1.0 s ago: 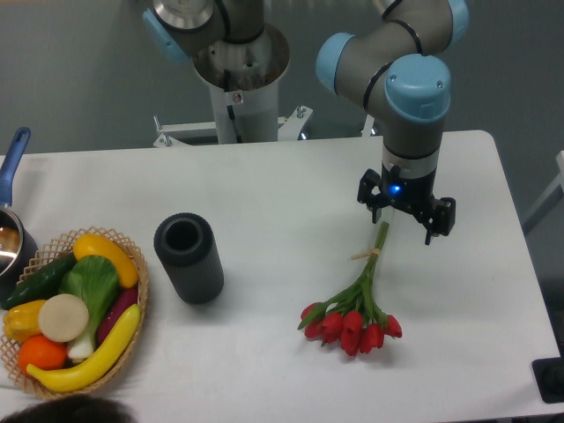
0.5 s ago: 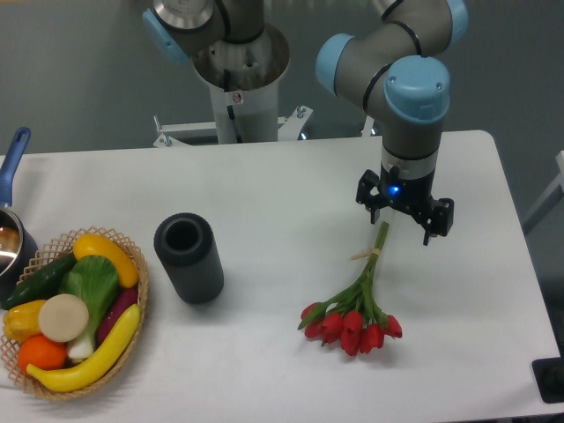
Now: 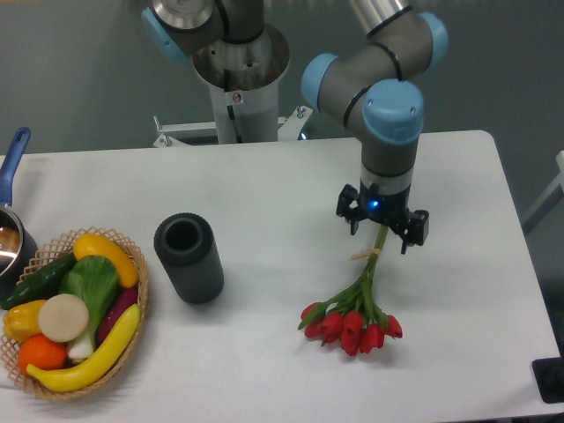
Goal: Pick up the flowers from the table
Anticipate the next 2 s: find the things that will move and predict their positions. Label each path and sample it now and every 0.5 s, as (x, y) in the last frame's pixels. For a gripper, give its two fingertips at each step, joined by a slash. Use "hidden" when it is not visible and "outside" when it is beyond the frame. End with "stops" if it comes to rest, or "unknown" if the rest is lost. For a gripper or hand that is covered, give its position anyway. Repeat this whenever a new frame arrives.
bunch of red tulips: (355, 304) (355, 304) (355, 304) (368, 298) (382, 291)
robot gripper: (352, 234)/(404, 253) (350, 254)/(392, 271) (347, 274)/(381, 288) (367, 265)/(392, 276) (386, 257)/(404, 264)

